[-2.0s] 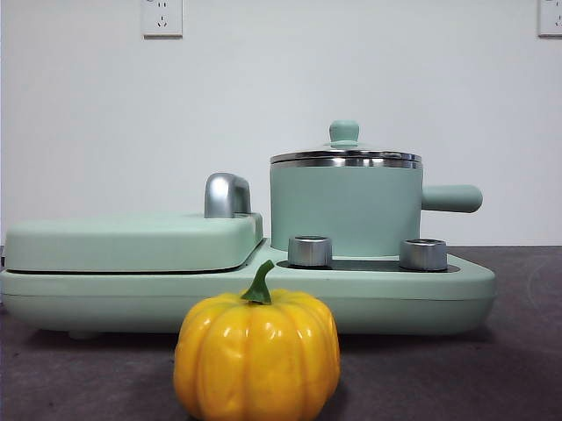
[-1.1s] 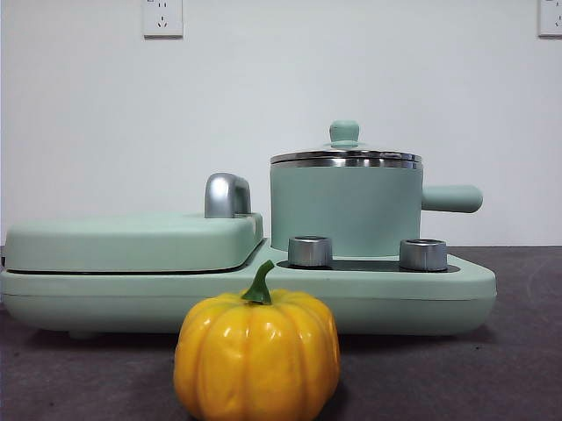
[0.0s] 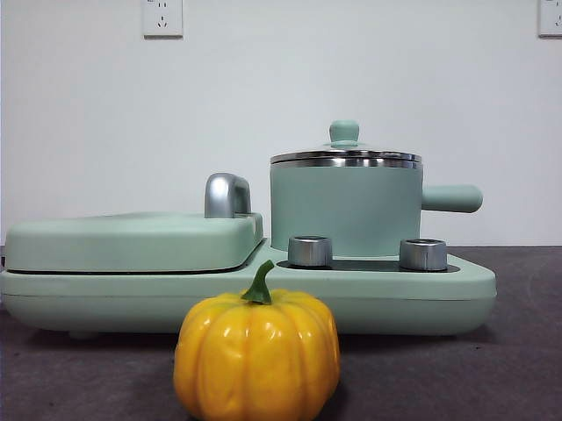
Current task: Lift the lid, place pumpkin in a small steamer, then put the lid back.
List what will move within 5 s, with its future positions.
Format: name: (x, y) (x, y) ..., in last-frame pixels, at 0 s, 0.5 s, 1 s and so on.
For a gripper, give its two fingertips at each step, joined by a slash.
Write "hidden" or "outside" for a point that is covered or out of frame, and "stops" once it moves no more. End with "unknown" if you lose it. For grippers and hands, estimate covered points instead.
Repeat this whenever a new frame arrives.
glass lid with green knob: (345, 147) (345, 147) (345, 147) (345, 147) (345, 147) (345, 147) (346, 146) (331, 129) (291, 77) (202, 32) (118, 25)
left gripper: outside (198, 9)/(228, 1) (277, 67)/(307, 55) (325, 108)/(356, 96) (337, 133)/(367, 124) (338, 139)/(366, 131) (344, 136)/(361, 132) (330, 113)/(348, 109) (290, 56)/(308, 48) (224, 9)/(241, 1) outside

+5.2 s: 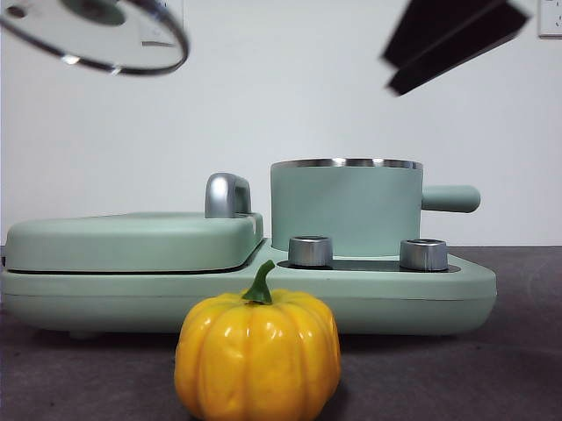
glass lid with green knob: (88, 23) (70, 9) stops
small orange pumpkin: (257, 354) (257, 354) (257, 354) (257, 354) (259, 356) (273, 332) (326, 190) (367, 58) (362, 57) (350, 108) hidden
right gripper: (386, 61)/(393, 90) (280, 192)/(305, 196) (248, 293)/(280, 275) (239, 337)/(274, 310) (237, 361)/(273, 329) (255, 329)/(296, 301) (298, 162)/(374, 156) (333, 33)/(419, 41) (329, 39)/(405, 44) (318, 96)/(387, 95) (315, 152)/(380, 147)

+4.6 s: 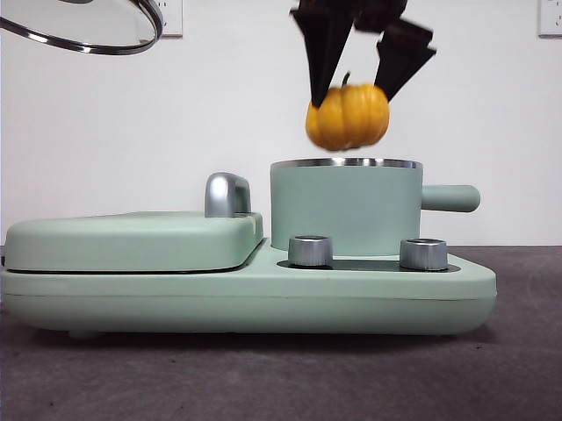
glass lid with green knob: (69, 8) (69, 8) (69, 8) (69, 8) (68, 9) (79, 14) (143, 20) (247, 58) (318, 111) (338, 136) (343, 142)
left gripper: outside outside outside outside outside outside outside (246, 35)/(263, 26) (315, 91)/(333, 84) (334, 124)/(353, 117) (340, 131)/(359, 125)
right gripper: (316, 105)/(385, 103) (315, 159)/(380, 154) (314, 204)/(376, 196) (312, 197)/(373, 190) (325, 132)/(378, 133) (378, 43)/(428, 55) (427, 50)/(480, 67) outside outside outside outside

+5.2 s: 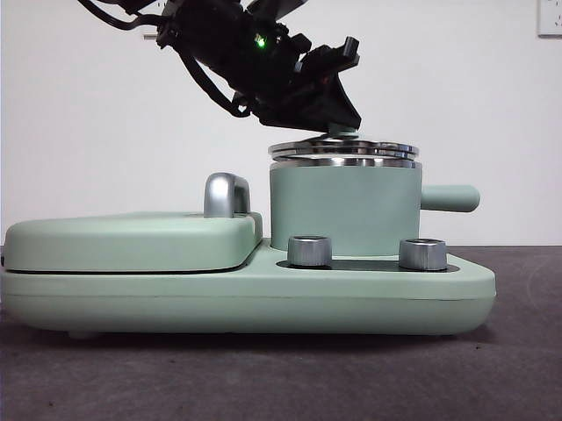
left gripper: (341, 129)/(360, 124) (343, 135)/(362, 131) (340, 138)/(361, 133) (333, 129)/(364, 123) (312, 93)/(344, 81) (272, 58)/(304, 39) (207, 43)/(241, 17) (125, 37)/(161, 9) (60, 27)/(97, 3) (52, 13)/(68, 6) (52, 10)/(58, 8)
right gripper: outside outside outside outside outside outside (454, 17)/(505, 33) (407, 50)/(457, 75) (382, 60)/(431, 84) (395, 70)/(415, 82) (395, 63)/(402, 69)

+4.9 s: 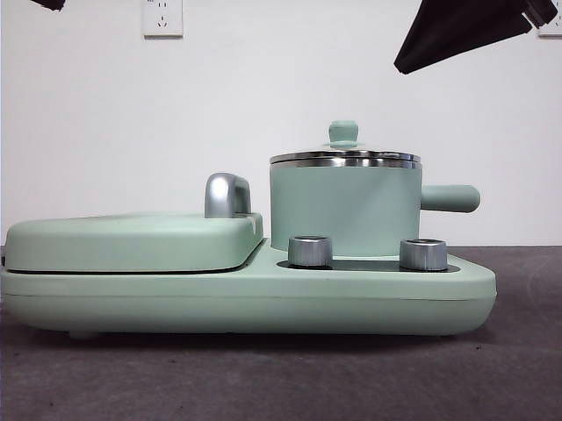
right gripper: (397, 66)/(404, 72) (390, 56)/(397, 62) (390, 56)/(397, 62) (390, 56)/(397, 62) (390, 56)/(397, 62) (468, 68)/(475, 75) (551, 82)/(559, 88) outside outside outside outside

